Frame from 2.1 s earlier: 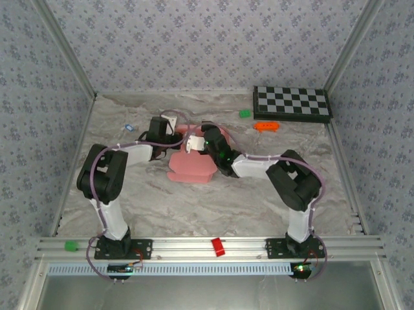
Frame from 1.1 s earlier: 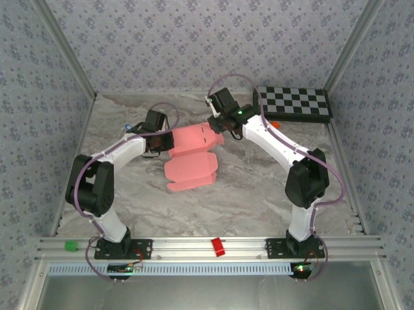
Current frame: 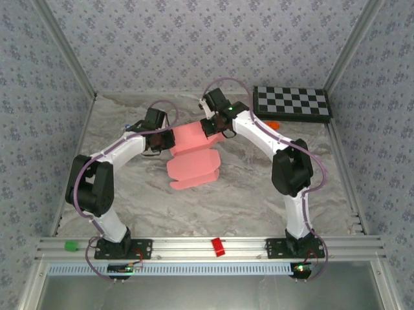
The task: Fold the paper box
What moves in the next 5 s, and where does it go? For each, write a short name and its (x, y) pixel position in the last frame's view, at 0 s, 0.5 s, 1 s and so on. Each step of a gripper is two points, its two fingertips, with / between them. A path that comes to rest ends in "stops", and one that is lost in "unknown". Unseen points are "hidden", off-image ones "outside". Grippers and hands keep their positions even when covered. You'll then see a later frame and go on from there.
robot's right gripper: (207, 129)/(208, 128) (204, 129)/(204, 129) (217, 129)/(217, 129) (220, 133)/(221, 133) (218, 136)/(218, 136) (207, 134)/(207, 134) (205, 135)/(206, 135) (215, 121)/(220, 120) (233, 119)/(238, 119) (223, 127)/(228, 125) (216, 129)/(221, 127)

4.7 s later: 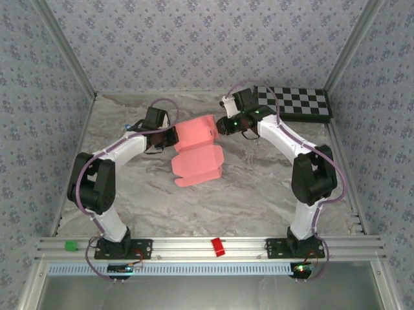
robot's right gripper: (219, 128)/(224, 126) (214, 132)/(218, 130) (209, 136)/(214, 134) (207, 139)/(212, 136) (207, 138)/(215, 135) (209, 135)/(215, 132) (211, 133)/(216, 131) (213, 132)/(217, 130) stops

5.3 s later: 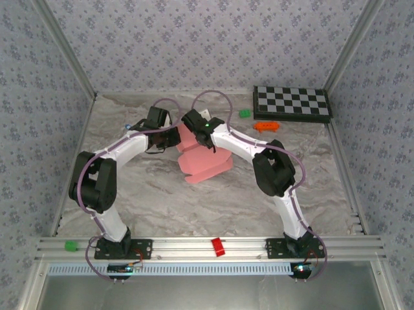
pink paper box: (202, 149) (199, 149) (199, 150) (199, 149) (197, 145) (196, 137) (196, 136) (199, 137) (203, 138) (208, 140) (215, 146)
robot's left gripper: (176, 140)/(177, 140) (175, 139)/(176, 139) (175, 139)/(176, 139) (173, 141)/(174, 140) (169, 147)/(169, 146) (169, 146)/(169, 146) (171, 147)/(171, 146) (172, 150)/(173, 148) (174, 156)/(181, 144) (169, 148)/(179, 139) (169, 148)/(170, 148)
robot's right gripper: (215, 133)/(217, 131) (212, 132)/(219, 129) (206, 134)/(215, 129) (212, 123)/(225, 119) (226, 134)/(237, 134) (214, 143)/(223, 145) (213, 144)/(218, 145) (218, 146)/(218, 146) (221, 144)/(221, 145) (231, 140)/(232, 140) (237, 144)/(237, 144)

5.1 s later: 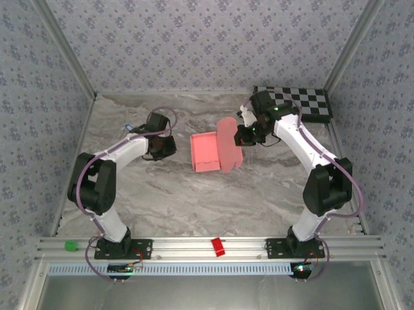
pink paper box: (217, 147) (214, 149) (211, 151) (209, 152) (209, 152) (207, 151) (204, 152) (202, 154) stops
robot's left gripper: (171, 152)/(171, 152) (178, 168)/(178, 168) (179, 171)/(180, 171) (167, 156)/(171, 155) (175, 139)/(175, 139) (177, 150)/(177, 150) (179, 158)/(179, 158) (178, 170)/(178, 170) (164, 164)/(166, 163) (158, 149)/(170, 147) (166, 145)/(175, 144)
robot's right gripper: (237, 144)/(237, 144) (228, 143)/(228, 143) (221, 139)/(227, 136) (234, 124)/(244, 121) (243, 152)/(253, 149) (237, 170)/(241, 169) (235, 157)/(239, 157) (229, 142)/(233, 141) (234, 136)/(238, 136) (248, 145)/(258, 145) (241, 151)/(251, 151)

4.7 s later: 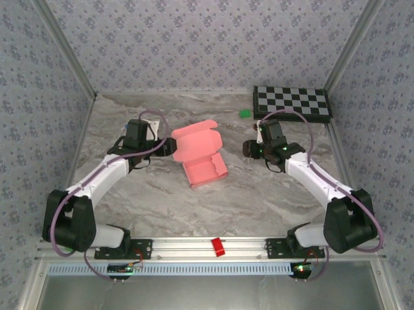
robot's left gripper: (162, 145)/(174, 144) (171, 146)/(178, 146) (175, 146)/(177, 146) (178, 143)/(178, 143) stops
robot's right gripper: (247, 148)/(257, 148) (238, 153)/(248, 153) (234, 154)/(242, 154) (223, 154)/(233, 154) (219, 157)/(230, 157) (217, 159)/(226, 158) (214, 159)/(223, 157) (217, 157)/(224, 156) (218, 158)/(222, 158) stops

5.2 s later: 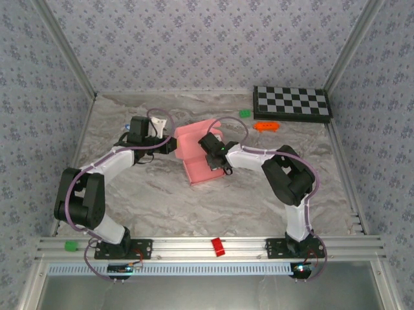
robot's right gripper: (219, 160)/(221, 159) (220, 160)/(222, 159) (220, 162)/(225, 161) (218, 160)/(228, 158) (221, 163)/(228, 161) (222, 166)/(227, 165) (223, 168)/(226, 167) (222, 170)/(225, 169) (223, 170)/(225, 169) (223, 170)/(225, 169) (219, 173)/(226, 170)

